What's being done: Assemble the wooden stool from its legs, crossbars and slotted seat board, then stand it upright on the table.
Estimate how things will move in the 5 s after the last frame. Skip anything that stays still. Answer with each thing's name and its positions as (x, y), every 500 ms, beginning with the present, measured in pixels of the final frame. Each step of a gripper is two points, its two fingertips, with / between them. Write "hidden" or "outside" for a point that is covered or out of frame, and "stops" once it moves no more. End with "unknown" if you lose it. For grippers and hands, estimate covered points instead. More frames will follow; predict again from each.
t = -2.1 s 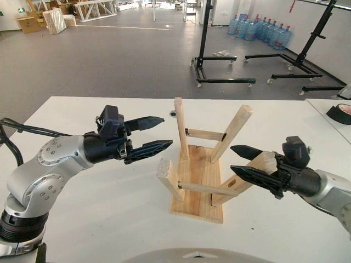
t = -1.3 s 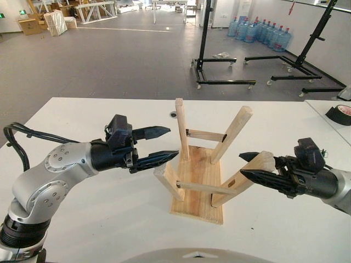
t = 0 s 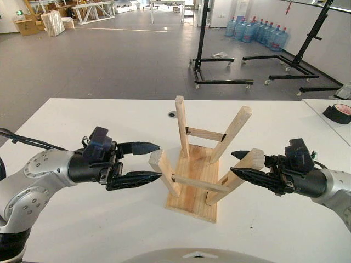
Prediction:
wooden stool: (199, 164) (198, 162) (201, 160) (202, 156) (201, 155) (199, 153) (196, 149) (192, 146) (187, 144) stops
left gripper: (160, 147)/(162, 174) (168, 137)/(175, 157) (164, 131)/(173, 146) (160, 125)/(173, 135) (164, 123)/(172, 128) (164, 121)/(171, 123) (162, 118)/(169, 120) (159, 116)/(166, 118) (156, 117)/(163, 120) (155, 122)/(164, 126) (157, 128)/(168, 136)
right gripper: (231, 153)/(230, 168) (229, 154)/(228, 170) (229, 155)/(228, 171) (223, 156)/(221, 173) (219, 155)/(216, 172) (213, 154)/(209, 171) (206, 153)/(201, 170) (202, 151)/(198, 168) (202, 148)/(201, 166) (204, 144)/(205, 161) (209, 139)/(210, 155)

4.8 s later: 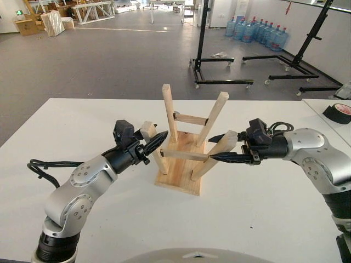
wooden stool: (185, 142) (184, 142) (181, 144) (179, 143) (180, 142) (180, 142) (178, 142) stops
left gripper: (156, 125)/(168, 131) (159, 133)/(168, 144) (168, 135)/(179, 156) (172, 134)/(185, 159) (170, 131)/(184, 156) (168, 129)/(183, 152) (171, 130)/(186, 152) (170, 129)/(186, 151) (173, 130)/(189, 153) stops
right gripper: (208, 140)/(209, 156) (210, 138)/(211, 153) (212, 139)/(211, 154) (217, 125)/(211, 144) (209, 116)/(201, 137) (199, 112)/(189, 135) (204, 107)/(190, 128) (245, 45)/(218, 59) (211, 69)/(193, 84) (216, 70)/(195, 81) (221, 77)/(203, 81)

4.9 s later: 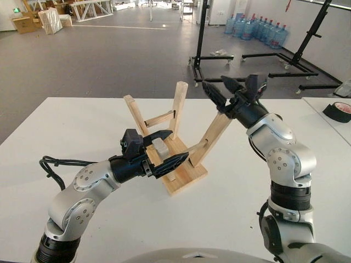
wooden stool: (177, 141) (174, 141) (173, 140) (171, 139) (168, 139) (161, 141) (153, 141) (150, 141) (150, 141) (164, 149) (178, 155)
left gripper: (172, 131)/(189, 153) (174, 130)/(190, 152) (172, 132)/(188, 155) (170, 130)/(185, 151) (170, 133)/(184, 155) (166, 146)/(179, 168) (166, 150)/(178, 175) (154, 156)/(164, 183) (149, 163)/(157, 187) (158, 161)/(169, 190) (168, 158)/(180, 191)
right gripper: (221, 76)/(202, 81) (220, 82)/(203, 82) (210, 113)/(189, 122) (201, 121)/(184, 132) (196, 124)/(181, 136) (193, 124)/(179, 137) (201, 115)/(187, 130) (198, 137)/(187, 155) (184, 158)/(175, 171) (193, 161)/(186, 168) (206, 161)/(203, 162)

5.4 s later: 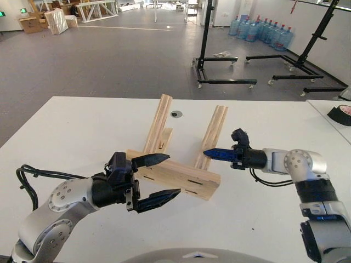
wooden stool: (178, 153) (179, 153) (179, 152) (178, 147) (180, 143) (182, 139) (186, 126) (194, 117) (201, 112) (174, 106) (184, 110)
left gripper: (170, 157)/(181, 190) (148, 153)/(155, 181) (127, 150)/(130, 173) (140, 157)/(146, 180) (141, 153)/(148, 167) (139, 146)/(145, 149) (141, 133)/(146, 127) (154, 120)/(159, 114) (165, 108)/(169, 102) (129, 78)/(123, 60) (131, 78)/(126, 56)
right gripper: (206, 155)/(203, 152) (208, 165)/(203, 173) (211, 174)/(202, 195) (211, 175)/(200, 187) (215, 169)/(206, 175) (221, 162)/(215, 162) (230, 139)/(228, 133) (242, 114)/(243, 107) (250, 102)/(253, 95) (211, 95)/(210, 84) (221, 98)/(220, 87)

